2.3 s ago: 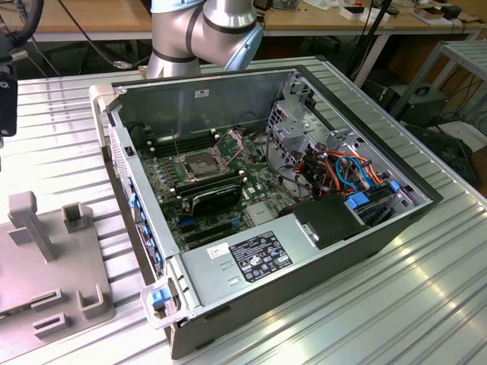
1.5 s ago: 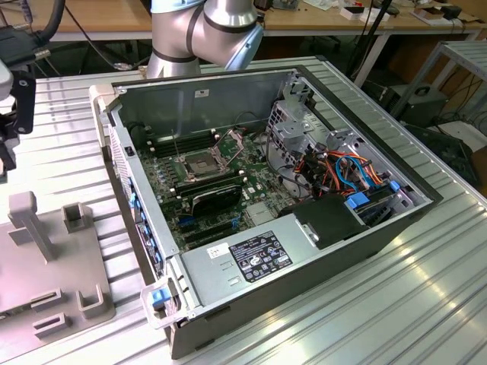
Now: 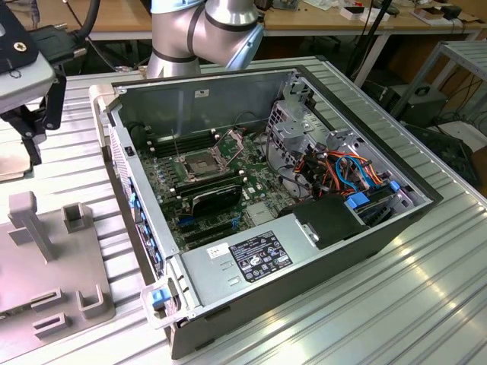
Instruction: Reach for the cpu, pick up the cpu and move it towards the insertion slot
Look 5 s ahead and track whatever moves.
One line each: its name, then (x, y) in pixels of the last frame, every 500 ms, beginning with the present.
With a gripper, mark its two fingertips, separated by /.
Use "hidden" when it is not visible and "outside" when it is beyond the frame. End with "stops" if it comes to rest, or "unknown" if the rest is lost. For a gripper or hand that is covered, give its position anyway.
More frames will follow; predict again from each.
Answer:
square silver CPU chip: (5, 162) (13, 160) (20, 159) (27, 158) (33, 157) (43, 155) (55, 153) (67, 151) (78, 149) (90, 147) (102, 145)
black two-finger gripper: (0, 176)/(37, 164) (0, 174)/(45, 163) (0, 173)/(52, 161) (0, 172)/(59, 160) (5, 171)/(65, 159) (14, 169)/(74, 157) (27, 166)/(85, 156) (40, 164)/(95, 153) (52, 161)/(106, 151) (65, 159)/(117, 149) (77, 157)/(128, 148)

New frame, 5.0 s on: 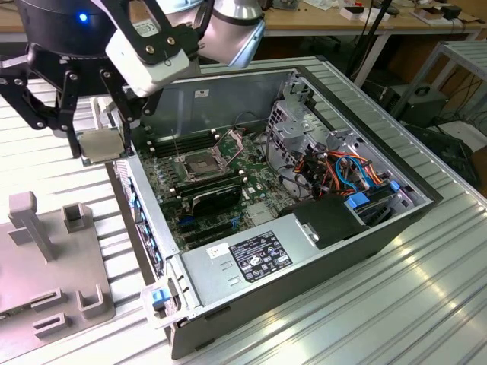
square silver CPU chip: (102, 145) (112, 143) (122, 142) (132, 133) (141, 120) (147, 116) (156, 113) (168, 111) (175, 110) (178, 109) (179, 109)
black two-finger gripper: (77, 157)/(128, 148) (88, 155)/(138, 146) (99, 153)/(147, 144) (110, 143)/(156, 135) (120, 129)/(164, 121) (126, 125)/(168, 118) (136, 122)/(176, 115) (149, 119)/(187, 113) (157, 117)/(194, 112) (159, 116)/(197, 111) (160, 116)/(198, 111)

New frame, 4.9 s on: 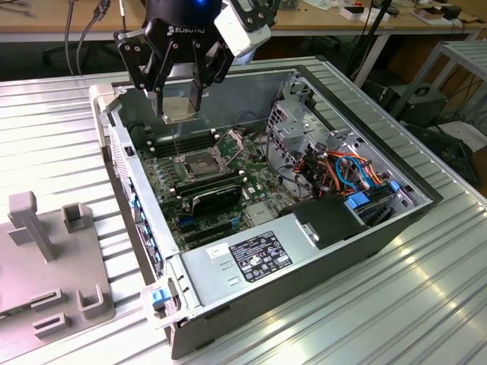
square silver CPU chip: (179, 109) (180, 109) (184, 106) (191, 102) (198, 99) (208, 94) (214, 91) (217, 88) stops
black two-finger gripper: (160, 116)/(198, 111) (162, 115)/(199, 110) (166, 113)/(202, 108) (174, 108)/(209, 104) (182, 105)/(216, 101) (193, 100)/(225, 96) (198, 96)/(230, 93) (202, 94)/(233, 90) stops

